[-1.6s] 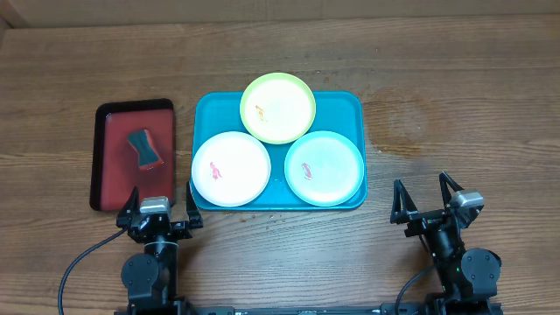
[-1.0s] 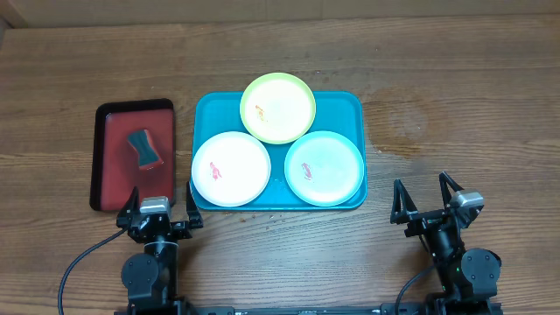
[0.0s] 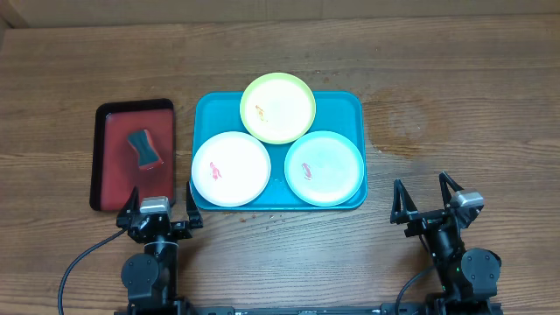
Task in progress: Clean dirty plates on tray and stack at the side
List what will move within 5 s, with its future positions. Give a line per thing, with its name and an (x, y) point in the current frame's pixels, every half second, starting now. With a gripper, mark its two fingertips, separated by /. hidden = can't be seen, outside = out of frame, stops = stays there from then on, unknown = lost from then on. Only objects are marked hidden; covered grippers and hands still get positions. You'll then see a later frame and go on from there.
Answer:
robot's left gripper: (139, 189)/(186, 184) (139, 189)/(186, 184) (147, 184)/(195, 184) (160, 176)/(218, 200) (140, 122)/(196, 136) (109, 127)/(154, 110) (103, 154)/(140, 132) (122, 148)/(148, 132) (136, 148)/(151, 140) (130, 171)/(165, 152) (148, 163)/(149, 162)

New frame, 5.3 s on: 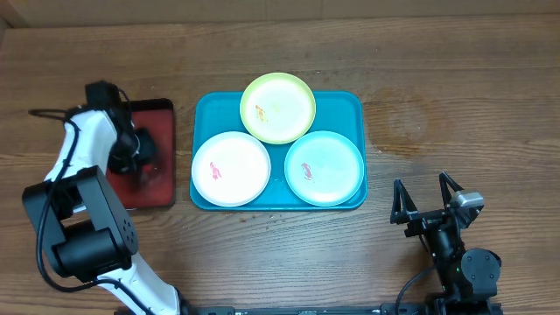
red and green sponge: (144, 159) (135, 139) (199, 156) (242, 170) (240, 175) stops
robot's left gripper: (145, 161)/(145, 161) (142, 144)/(142, 144) (199, 152)/(199, 152) (241, 181)/(242, 180) (220, 148)/(246, 142) (208, 130)/(248, 124) (209, 136)/(248, 131) (213, 136)/(244, 132) (204, 139)/(237, 135) (202, 140)/(234, 137) (198, 141)/(230, 138)
robot's right gripper: (394, 181)/(439, 174) (394, 181)/(439, 174) (394, 181)/(439, 174) (394, 181)/(439, 174) (394, 181)/(439, 174) (380, 188)/(419, 174) (394, 188)/(432, 163) (356, 141)/(373, 119) (283, 167)/(312, 166) (270, 158)/(283, 157) (267, 162)/(279, 160)

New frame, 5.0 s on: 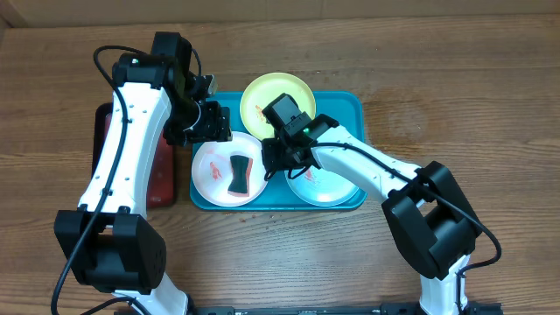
red and green sponge: (240, 175) (240, 175) (240, 175) (240, 175) (240, 175) (240, 175) (240, 175) (210, 176) (222, 159) (230, 153) (231, 164)
robot's left gripper: (198, 141)/(230, 138) (200, 149)/(232, 146) (211, 159)/(234, 155) (226, 171)/(250, 168) (225, 171)/(246, 169) (226, 175)/(246, 173) (232, 176)/(242, 175) (204, 174)/(204, 174) (209, 146)/(209, 146) (232, 140)/(232, 140) (232, 157)/(232, 157)

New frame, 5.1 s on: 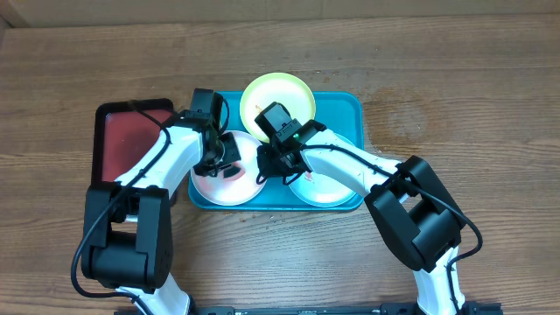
red and green sponge: (231, 166) (215, 170) (234, 152) (230, 161) (216, 174) (234, 176) (227, 179) (187, 168) (147, 156) (115, 151) (111, 151)
white plate: (229, 168) (229, 168) (229, 168) (229, 168) (230, 169) (231, 168) (232, 165) (235, 151) (237, 138) (231, 110) (216, 100)
robot's left gripper: (226, 162)/(227, 161) (197, 163)/(198, 163) (234, 141)/(234, 141) (229, 157)/(230, 157) (211, 173)/(211, 173) (240, 174)/(240, 173) (223, 178)/(223, 178) (184, 162)/(184, 161) (146, 138)/(146, 138) (106, 149)/(107, 148) (106, 148)/(106, 148)
robot's right gripper: (269, 169)/(272, 169) (269, 169)/(272, 169) (269, 169)/(272, 168) (269, 169)/(272, 169) (268, 169)/(273, 168) (269, 169)/(273, 168) (270, 170)/(274, 169) (271, 167)/(271, 167) (279, 134)/(279, 134) (266, 100)/(266, 100) (237, 93)/(237, 93)

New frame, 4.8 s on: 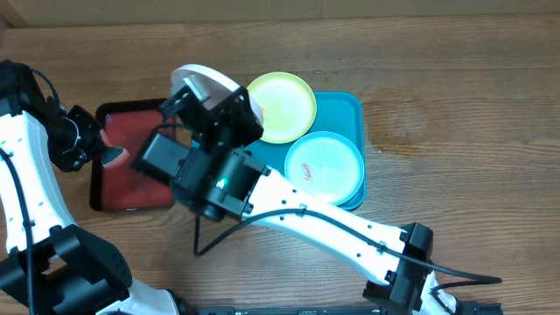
white plate: (217, 98) (213, 103) (283, 96) (386, 102) (405, 110) (402, 118) stops
yellow plate: (278, 108) (278, 108) (278, 108) (278, 108) (278, 108) (278, 108) (278, 108) (278, 108) (269, 116) (258, 127) (246, 137)
robot's right gripper: (245, 94)/(245, 94) (242, 98)/(242, 98) (324, 100)/(324, 100) (439, 111)/(439, 111) (432, 129)/(442, 133) (420, 74)/(445, 81) (304, 78)/(333, 69) (310, 102)/(320, 99) (312, 110)/(314, 110) (284, 125)/(287, 124) (266, 128)/(279, 121)

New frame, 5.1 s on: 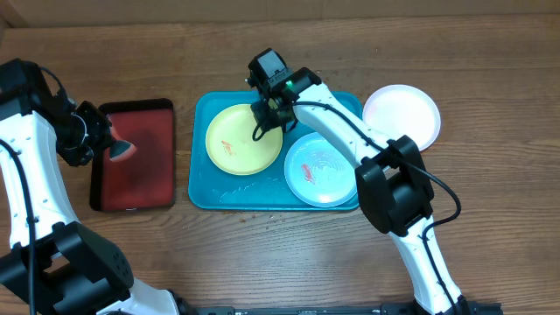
red and green sponge: (118, 146) (120, 146) (123, 146) (129, 154) (138, 168) (140, 170) (139, 149) (158, 128) (202, 129) (228, 141) (224, 150)
yellow plate: (244, 139) (242, 142) (239, 146) (238, 148) (237, 148) (237, 148) (236, 147) (233, 146) (231, 147) stops
robot's left gripper: (113, 141)/(113, 141) (113, 141)/(113, 141) (112, 137)/(112, 137) (121, 144)/(121, 144) (132, 170)/(140, 161) (135, 165)/(136, 163) (134, 146)/(135, 146) (167, 122)/(168, 121) (208, 125)/(208, 125) (231, 141)/(231, 141) (214, 149)/(215, 149)
robot's right gripper: (265, 123)/(279, 115) (265, 125)/(277, 115) (277, 134)/(277, 134) (279, 145)/(279, 145) (278, 145)/(278, 145) (278, 145)/(278, 145) (277, 145)/(278, 145) (271, 147)/(271, 147) stops

